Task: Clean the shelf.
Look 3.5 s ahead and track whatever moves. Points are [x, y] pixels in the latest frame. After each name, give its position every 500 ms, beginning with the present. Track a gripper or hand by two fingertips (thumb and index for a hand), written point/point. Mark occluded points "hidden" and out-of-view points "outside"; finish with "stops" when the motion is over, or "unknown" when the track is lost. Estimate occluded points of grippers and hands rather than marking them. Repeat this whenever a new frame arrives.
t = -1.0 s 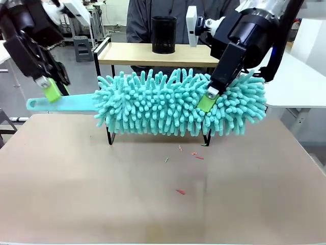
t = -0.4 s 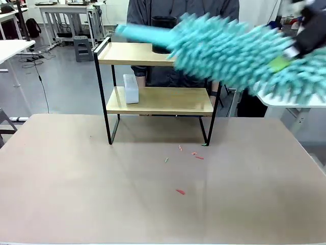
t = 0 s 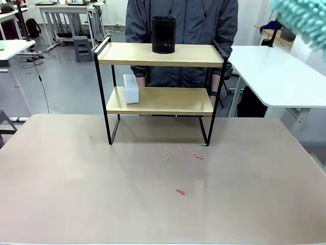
teal microfiber duster: [309, 17] [293, 78] [287, 93] [287, 93] [286, 91] [280, 81] [249, 41] [196, 13]
hand on the left: [149, 110]/[145, 116] [148, 110]/[144, 116] [147, 110]/[144, 116] [147, 110]/[144, 116] [147, 110]/[144, 116] [147, 110]/[143, 116] [145, 110]/[142, 116] [141, 109]/[138, 116]
hand on the right: [208, 109]/[210, 115] [214, 109]/[217, 115] [246, 84]/[257, 87] [248, 78]/[258, 78] [246, 77]/[255, 76] [243, 74]/[252, 74] [227, 62]/[234, 63] [191, 42]/[196, 44]
robot's left gripper: [3, 46]/[10, 62] [36, 51]/[41, 67] [28, 49]/[32, 64] stops
robot's right gripper: outside [309, 87]/[311, 81] [281, 103]/[282, 98] [285, 98]/[287, 92] [284, 105]/[291, 85] [284, 109]/[294, 78] [286, 103]/[298, 71] [246, 103]/[252, 72]

